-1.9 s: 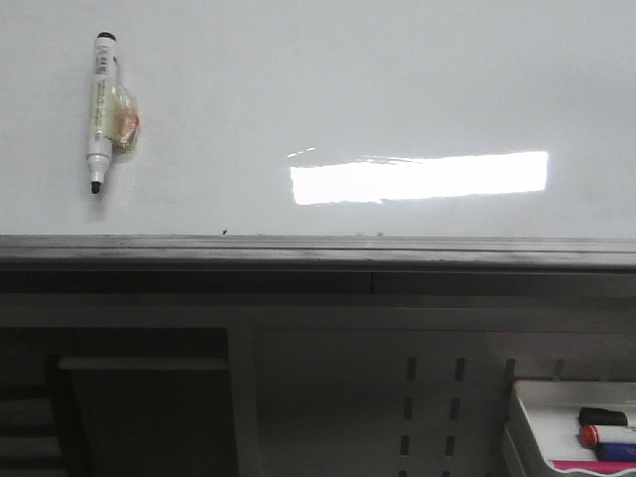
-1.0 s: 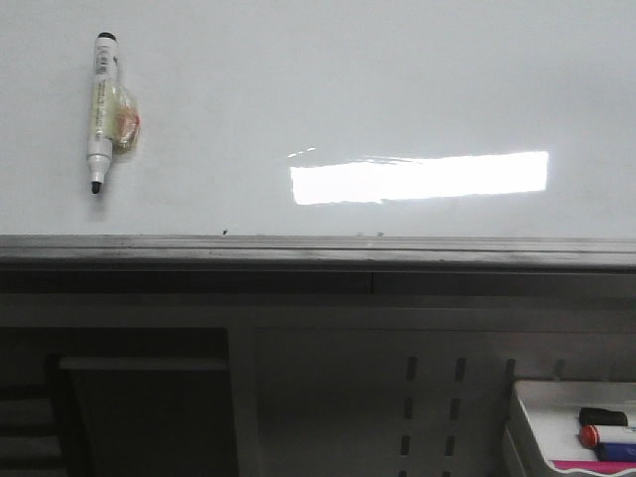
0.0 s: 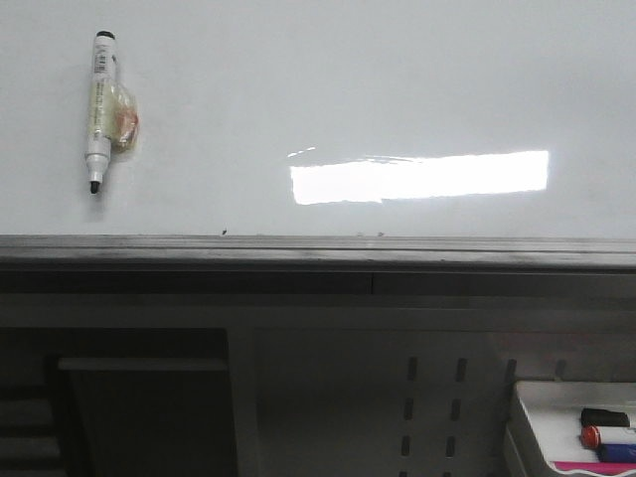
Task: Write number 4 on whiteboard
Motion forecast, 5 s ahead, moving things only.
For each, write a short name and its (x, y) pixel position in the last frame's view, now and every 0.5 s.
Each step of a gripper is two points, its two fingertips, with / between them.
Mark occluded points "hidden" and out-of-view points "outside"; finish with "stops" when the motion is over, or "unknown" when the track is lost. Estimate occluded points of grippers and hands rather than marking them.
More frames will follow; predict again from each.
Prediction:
white marker with taped red magnet: (104, 113) (104, 113) (104, 113) (104, 113) (104, 113) (115, 113) (166, 109) (245, 122) (262, 121) (277, 121) (264, 67)
robot's left gripper: outside outside outside (31, 131)/(76, 130) (79, 174)/(124, 170) (109, 171)/(121, 170) (134, 184)/(144, 187) (216, 170)/(219, 185) (234, 169)/(235, 187) (234, 169)/(235, 192) (119, 57)/(146, 101)
robot's right gripper: outside outside outside outside outside outside outside (601, 36)/(618, 35) (344, 11)/(398, 10) (344, 18)/(361, 17) outside

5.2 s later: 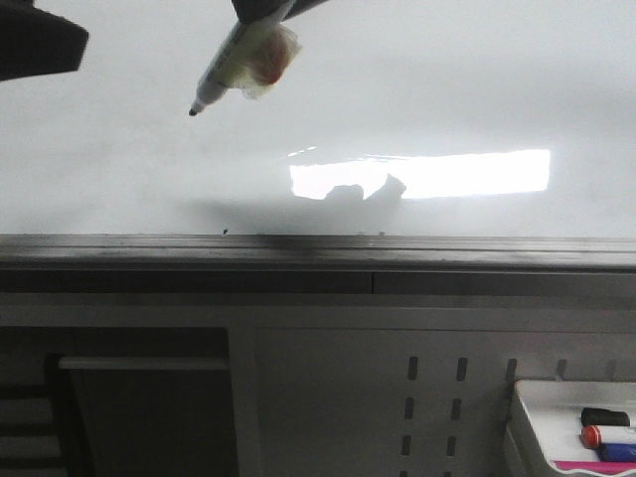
white marker with taped red magnet: (255, 40) (244, 66) (252, 71) (273, 49) (257, 114) (197, 84) (173, 89) (141, 90) (69, 100) (89, 115) (92, 124)
robot's left gripper: (32, 12)/(68, 46) (6, 31)/(42, 65) (2, 40)/(39, 73) (2, 40)/(39, 73) (2, 40)/(39, 74) (116, 110)/(145, 151) (146, 139)/(158, 160) (150, 144)/(157, 156) (63, 173)/(76, 172) (85, 180)/(104, 176) (59, 153)/(91, 145)
robot's right gripper: outside (300, 0)/outside (339, 29)/(353, 27) outside (307, 71)/(321, 68) (237, 3)/(254, 1) outside outside outside outside outside

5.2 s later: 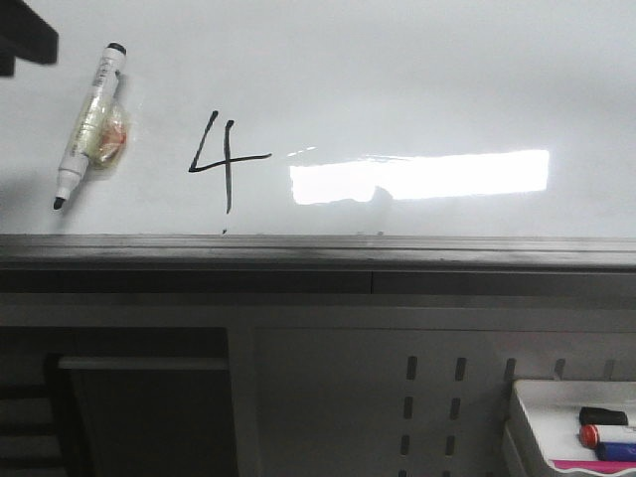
robot's left gripper: (19, 59)/(48, 49) outside stops

